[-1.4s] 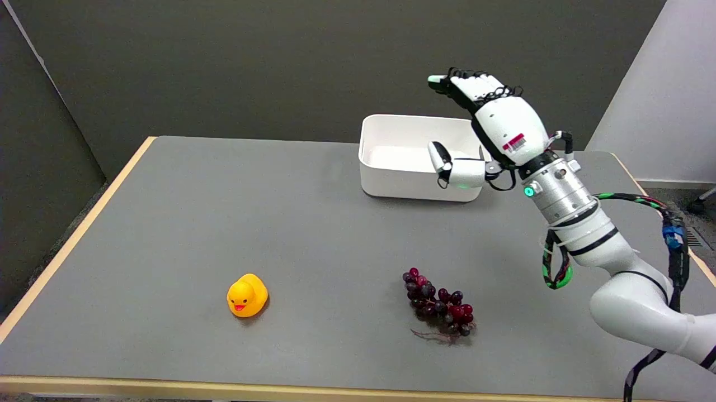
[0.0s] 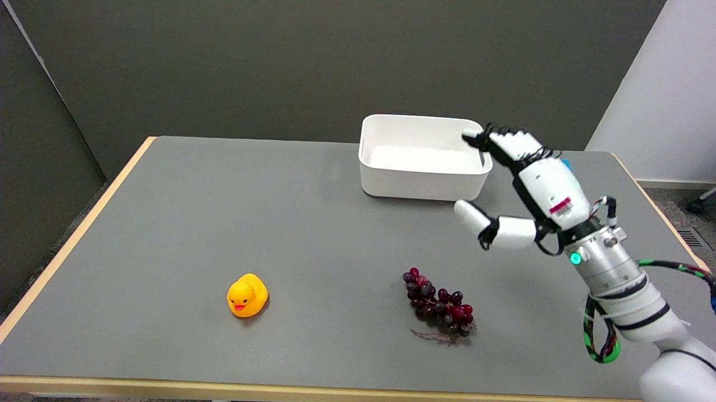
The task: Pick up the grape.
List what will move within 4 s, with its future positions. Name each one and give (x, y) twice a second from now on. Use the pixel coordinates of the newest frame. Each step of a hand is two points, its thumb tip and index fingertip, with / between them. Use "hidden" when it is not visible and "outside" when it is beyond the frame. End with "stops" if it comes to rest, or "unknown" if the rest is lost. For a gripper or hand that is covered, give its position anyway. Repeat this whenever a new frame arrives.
bunch of dark red grapes: (439, 305) (439, 305) (439, 305) (439, 305) (438, 305) (437, 304) (435, 303) (431, 299) (430, 286)
white five-fingered robot hand: (458, 204)/(463, 135) (451, 259)/(454, 186) (450, 304)/(452, 228) (445, 314)/(448, 243) (438, 317)/(443, 253) (428, 322)/(434, 260) (418, 324)/(424, 266) (423, 315)/(421, 277) (424, 301)/(420, 264)

